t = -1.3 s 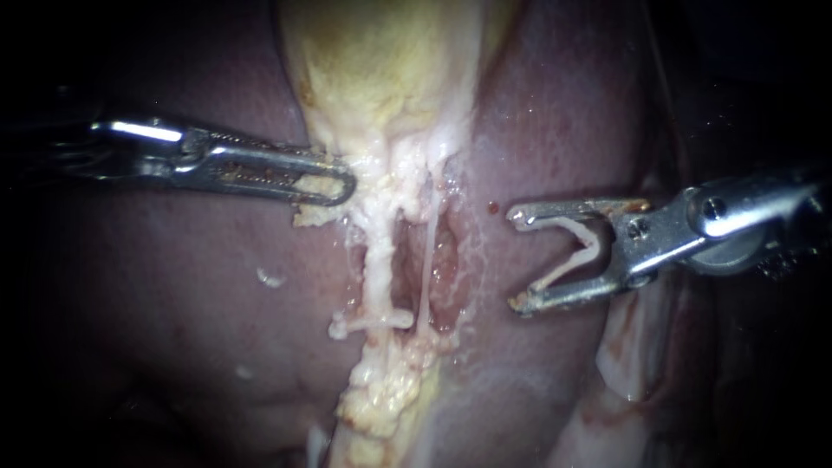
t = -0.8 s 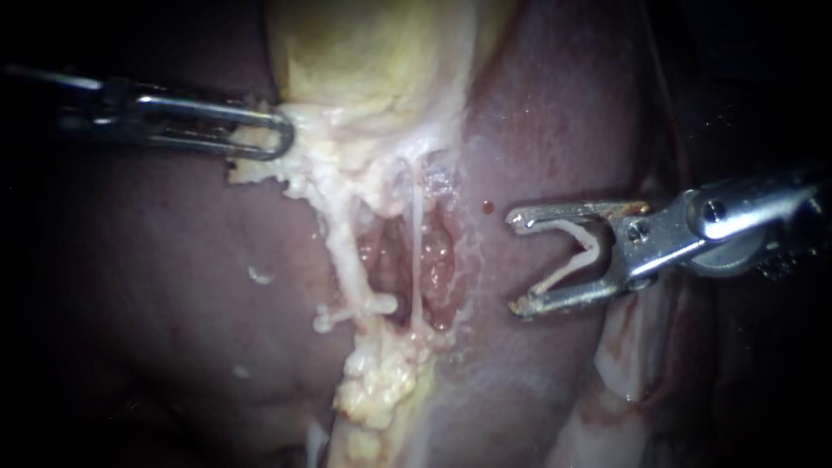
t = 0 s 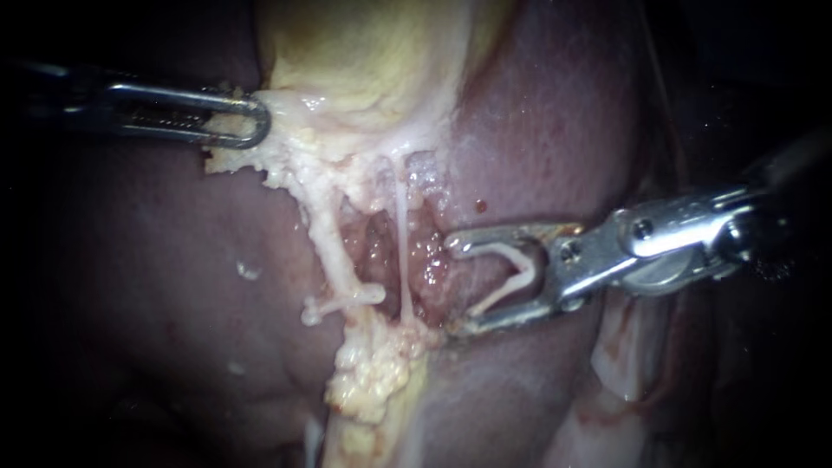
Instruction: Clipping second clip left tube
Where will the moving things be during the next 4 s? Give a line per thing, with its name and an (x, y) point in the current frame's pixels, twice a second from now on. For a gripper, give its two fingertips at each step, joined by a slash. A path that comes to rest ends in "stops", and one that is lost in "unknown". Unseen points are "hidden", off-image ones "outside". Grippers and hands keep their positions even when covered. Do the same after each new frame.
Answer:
white surgical clip: (494, 278) (442, 292) (416, 298) (386, 295) (354, 301) (328, 313) (318, 338) stops
white duct tube: (333, 256) (333, 256) (333, 256) (331, 256) (325, 258) (317, 261) (313, 275) stops
right gripper: (446, 242)/(445, 330) (399, 259)/(396, 337) (374, 269)/(374, 340) (349, 268)/(345, 337) (316, 273)/(310, 342) (285, 285)/(281, 355) (270, 313)/(275, 390) (270, 323)/(274, 385) (267, 336)/(272, 362)

